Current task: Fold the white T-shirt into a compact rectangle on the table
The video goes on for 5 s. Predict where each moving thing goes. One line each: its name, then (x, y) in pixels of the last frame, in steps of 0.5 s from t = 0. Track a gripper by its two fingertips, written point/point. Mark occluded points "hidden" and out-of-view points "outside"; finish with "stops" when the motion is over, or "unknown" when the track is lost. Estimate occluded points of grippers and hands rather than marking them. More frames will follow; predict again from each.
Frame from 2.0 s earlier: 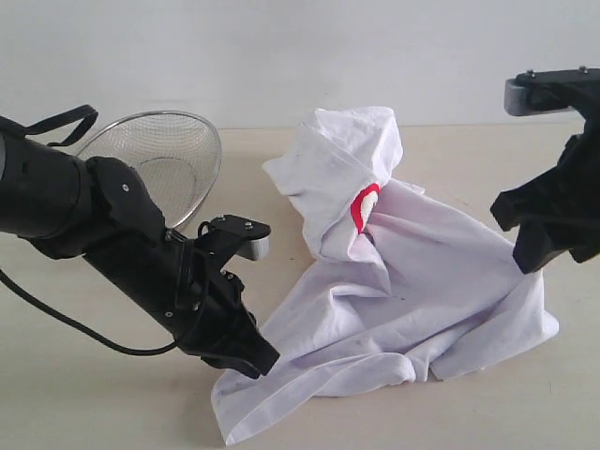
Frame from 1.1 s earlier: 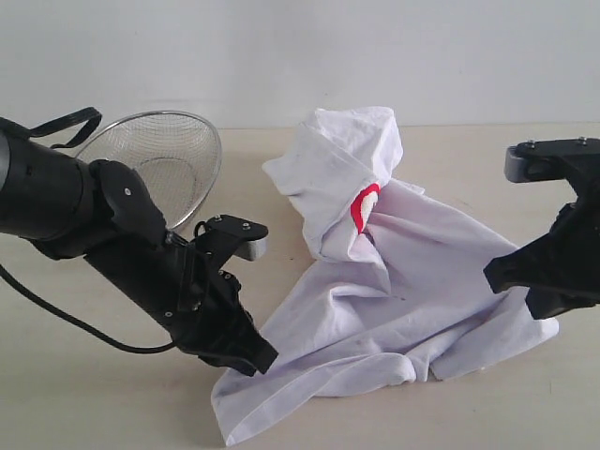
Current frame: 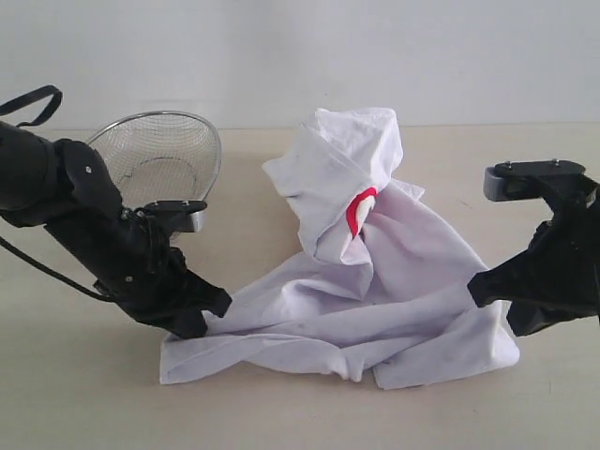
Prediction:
white T-shirt with red lettering: (362, 277) (350, 274) (354, 265) (372, 256) (386, 262) (386, 262) (389, 273) (393, 293) (391, 299) (391, 300) (384, 306)
robot's left gripper: (197, 339)/(200, 339) (181, 320)/(184, 321) (177, 310)/(180, 311) (178, 306)/(180, 307) (263, 306)/(265, 308) (274, 343)/(277, 344) (270, 334)/(273, 336) (238, 324)/(241, 326) (265, 310)/(268, 311) (262, 369)/(264, 371) (201, 395)/(204, 397)
robot's right gripper: (515, 325)/(515, 325) (449, 340)/(498, 335) (449, 329)/(450, 329) (526, 203)/(526, 203) (555, 244)/(559, 243) (518, 268)/(518, 268) (538, 345)/(538, 345) outside (543, 336)/(543, 336) (520, 340)/(520, 340) (531, 336)/(531, 336)

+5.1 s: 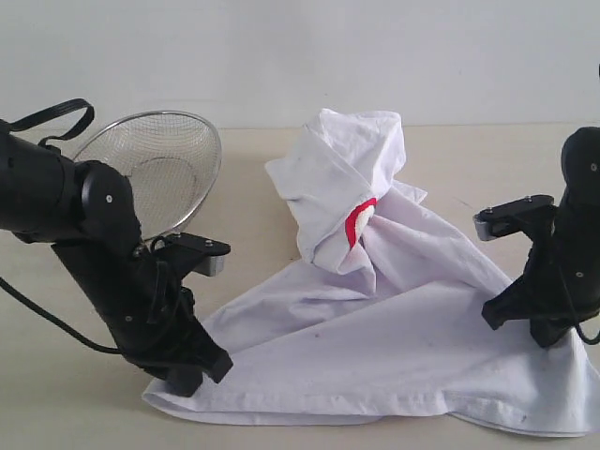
white T-shirt with red lettering: (382, 307) (382, 309) (382, 310) (374, 324) (370, 335) (370, 335) (370, 335) (368, 328) stops
robot's left gripper: (192, 388)/(195, 389) (204, 370)/(206, 372) (190, 385)/(193, 387) (146, 446)/(149, 448) (185, 259)/(188, 260) (345, 222)/(348, 224) (365, 209)/(368, 211) (286, 169)/(288, 170) (277, 165)/(279, 166) (299, 168)/(302, 170) (284, 173)/(286, 174)
robot's right gripper: (540, 338)/(540, 338) (513, 365)/(513, 365) (525, 395)/(525, 395) (530, 409)/(530, 408) (499, 275)/(499, 275) (420, 213)/(420, 213) (417, 264)/(417, 264) (428, 276)/(428, 276) (427, 237)/(428, 237) (396, 158)/(396, 158) (399, 198)/(399, 198)

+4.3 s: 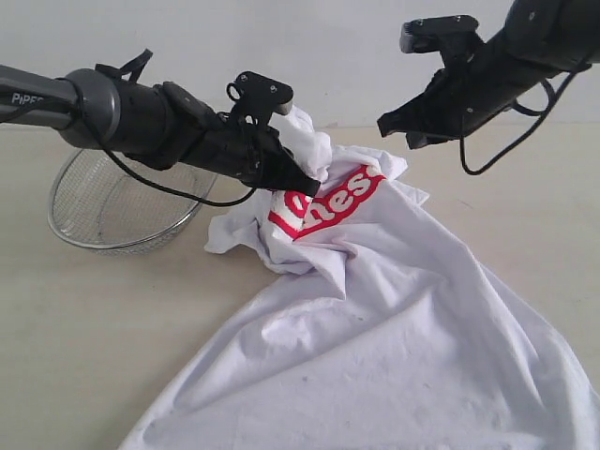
white T-shirt with red lettering: (368, 328) (369, 327) (370, 326) (371, 325) (376, 321) (381, 318) (383, 316) (383, 316) (383, 316) (383, 316) (379, 314)
wire mesh basket: (136, 183) (136, 183) (136, 183) (136, 183) (136, 183) (136, 183) (125, 182) (97, 179) (74, 172) (69, 171) (68, 170)
robot's left gripper: (298, 173)/(300, 174) (286, 169)/(289, 170) (284, 174)/(286, 175) (284, 174)/(286, 175) (284, 175)/(286, 176) (288, 153)/(290, 154) (251, 149)/(254, 150) (205, 180)/(207, 182) (184, 178)/(187, 179) (238, 203)/(241, 204) (225, 219)/(227, 220)
robot's right gripper: (411, 145)/(411, 145) (398, 181)/(399, 181) (403, 202)/(403, 202) (459, 200)/(459, 200) (544, 203)/(544, 203) (542, 155)/(542, 155) (378, 152)/(378, 152) (374, 179)/(374, 178) (381, 165)/(381, 165) (406, 194)/(406, 194) (414, 194)/(414, 194)

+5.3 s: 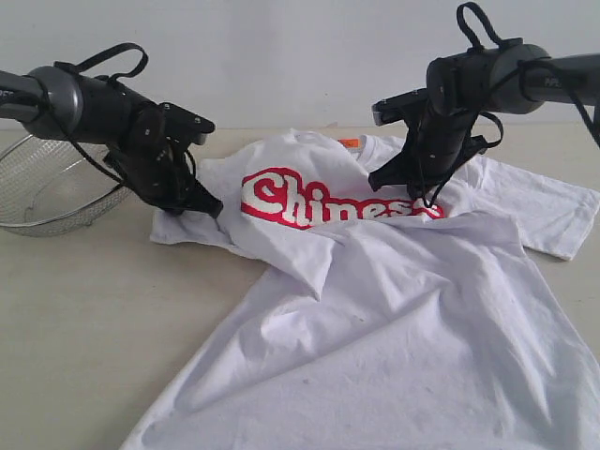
white T-shirt with red lettering: (376, 312) (373, 309) (369, 306) (369, 306) (369, 306) (365, 302) (360, 300) stops
robot's left gripper: (176, 213)/(178, 214) (145, 198)/(148, 199) (146, 136)/(149, 137) (202, 205)/(205, 206) (222, 316)/(225, 317) (183, 369)/(186, 370) (134, 435)/(137, 437) (137, 427)/(140, 428) (180, 300)/(183, 301) (141, 224)/(144, 225) (188, 217)/(190, 218)
robot's right gripper: (416, 194)/(416, 194) (426, 183)/(426, 183) (426, 139)/(426, 139) (435, 201)/(435, 201) (461, 330)/(461, 330) (479, 372)/(479, 372) (500, 416)/(500, 416) outside (499, 258)/(499, 258) outside (593, 154)/(593, 154)

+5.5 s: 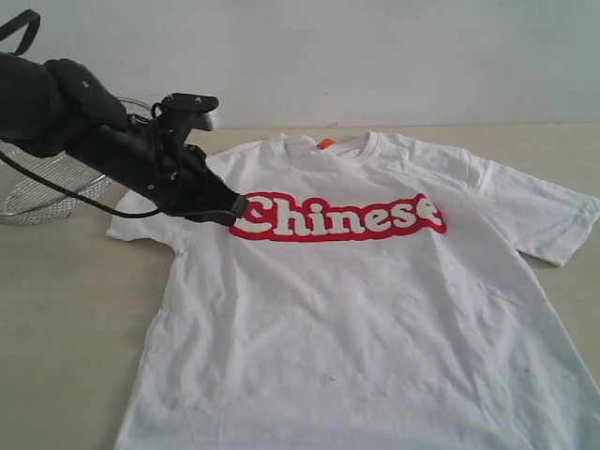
white T-shirt with red lettering: (356, 299) (356, 299) (356, 299) (355, 299) (351, 300) (343, 304) stops
robot's left gripper: (234, 217)/(236, 218) (239, 227)/(241, 228) (239, 225)/(241, 226) (239, 225)/(241, 226) (239, 225)/(242, 226) (240, 228)/(242, 229) (241, 233)/(244, 233) stops
robot's right gripper: outside outside (571, 188)/(598, 203) (538, 200)/(541, 201) (516, 170)/(516, 170) (403, 159)/(404, 159) (392, 143)/(426, 140) (462, 154)/(462, 154) (433, 191)/(433, 191) (431, 178)/(431, 178) (456, 185)/(456, 185)

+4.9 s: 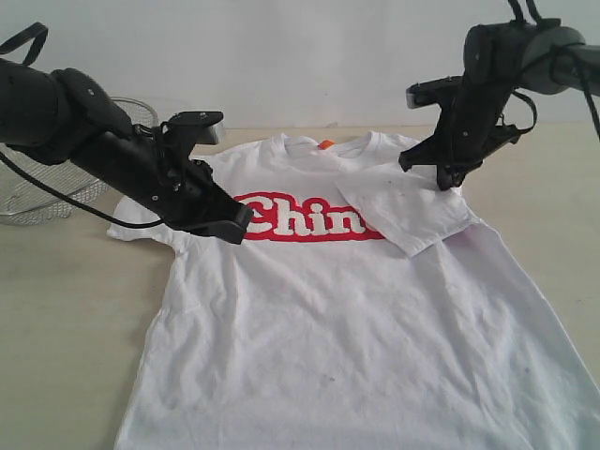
wire mesh basket: (67, 161) (67, 161) (67, 161) (67, 161) (67, 161) (67, 161) (67, 161) (67, 161) (60, 159) (49, 155) (40, 152)
robot's left gripper: (242, 235)/(244, 235) (242, 247)/(244, 247) (255, 244)/(258, 244) (264, 251)/(266, 251) (264, 252)/(266, 252) (264, 252)/(266, 252) (251, 222)/(254, 222) (187, 198)/(190, 198) (142, 192)/(145, 192) (89, 180)/(91, 179) (123, 201)/(126, 200)
robot's right gripper: (444, 184)/(444, 184) (472, 168)/(472, 168) (456, 129)/(456, 129) (424, 160)/(424, 160) (453, 181)/(453, 181) (496, 160)/(496, 160) (419, 123)/(419, 123) (338, 206)/(338, 206) (338, 219)/(338, 219) stops

